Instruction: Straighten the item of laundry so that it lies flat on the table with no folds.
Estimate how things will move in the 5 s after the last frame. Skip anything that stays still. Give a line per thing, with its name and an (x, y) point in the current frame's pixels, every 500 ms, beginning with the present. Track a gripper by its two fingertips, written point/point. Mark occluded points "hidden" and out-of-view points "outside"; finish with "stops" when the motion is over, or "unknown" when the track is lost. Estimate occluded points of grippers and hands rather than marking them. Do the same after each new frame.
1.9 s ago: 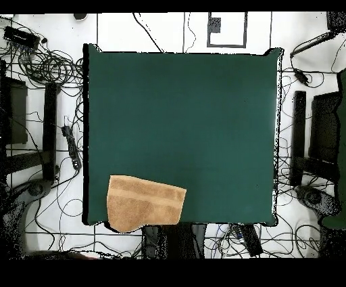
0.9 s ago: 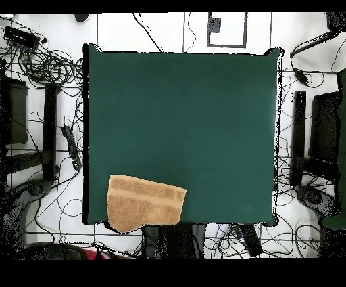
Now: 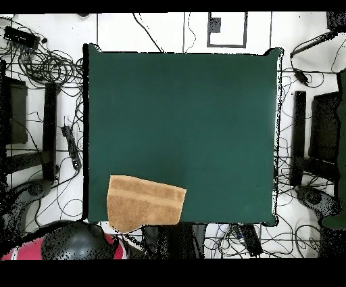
gripper: (122, 256)/(130, 261) (120, 255)/(128, 260) (119, 247)/(127, 251) (116, 237)/(124, 241) (114, 230)/(122, 235) (109, 236)/(117, 240) (104, 247)/(112, 252) (102, 244)/(111, 250) (101, 225)/(110, 230) (103, 205)/(112, 209) (106, 202)/(116, 205)

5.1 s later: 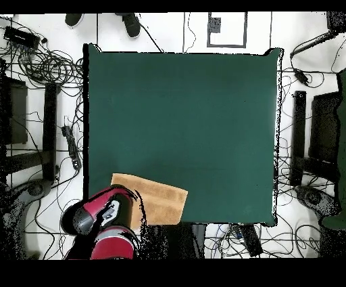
gripper: (108, 200)/(117, 203) (110, 185)/(120, 188) (109, 179)/(118, 182) (109, 179)/(119, 182) (110, 179)/(118, 182) (110, 179)/(117, 181) (111, 179)/(117, 181) (112, 179)/(117, 181) (112, 179)/(118, 181) (115, 180)/(115, 180) (115, 180)/(115, 180)

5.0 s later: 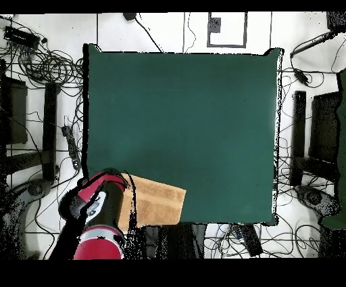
tan towel: (141, 204) (141, 204) (139, 203) (138, 203) (138, 203) (138, 203) (136, 200) (133, 195) (129, 191) (126, 187) (124, 184)
gripper: (115, 180)/(115, 180) (115, 179)/(115, 179) (112, 181)/(112, 181) (110, 180)/(110, 180) (112, 179)/(112, 179) (111, 178)/(111, 178) (110, 171)/(110, 171) (106, 161)/(106, 161) (103, 156)/(103, 156) (97, 151)/(97, 151) (97, 148)/(101, 148)

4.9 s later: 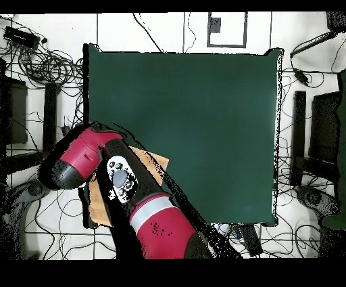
gripper: (97, 148)/(97, 148) (96, 146)/(107, 145) (100, 146)/(111, 146) (129, 177)/(139, 177) (137, 191)/(147, 190) (140, 186)/(150, 187) (159, 177)/(169, 179) (158, 173)/(168, 175) (157, 176)/(167, 177) (158, 180)/(168, 180) (156, 179)/(165, 179)

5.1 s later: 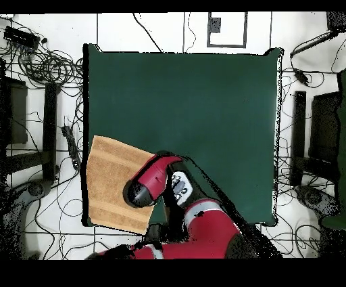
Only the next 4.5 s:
tan towel: (123, 184) (123, 184) (124, 184) (131, 181) (146, 174) (154, 171) stops
gripper: (156, 179)/(164, 179) (159, 179)/(159, 179) (159, 179)/(159, 179) (163, 174)/(163, 174) (181, 164)/(181, 164) (191, 163)/(191, 163) (191, 159)/(191, 159) (187, 157)/(197, 156) (186, 159)/(197, 158) (162, 179)/(173, 177)

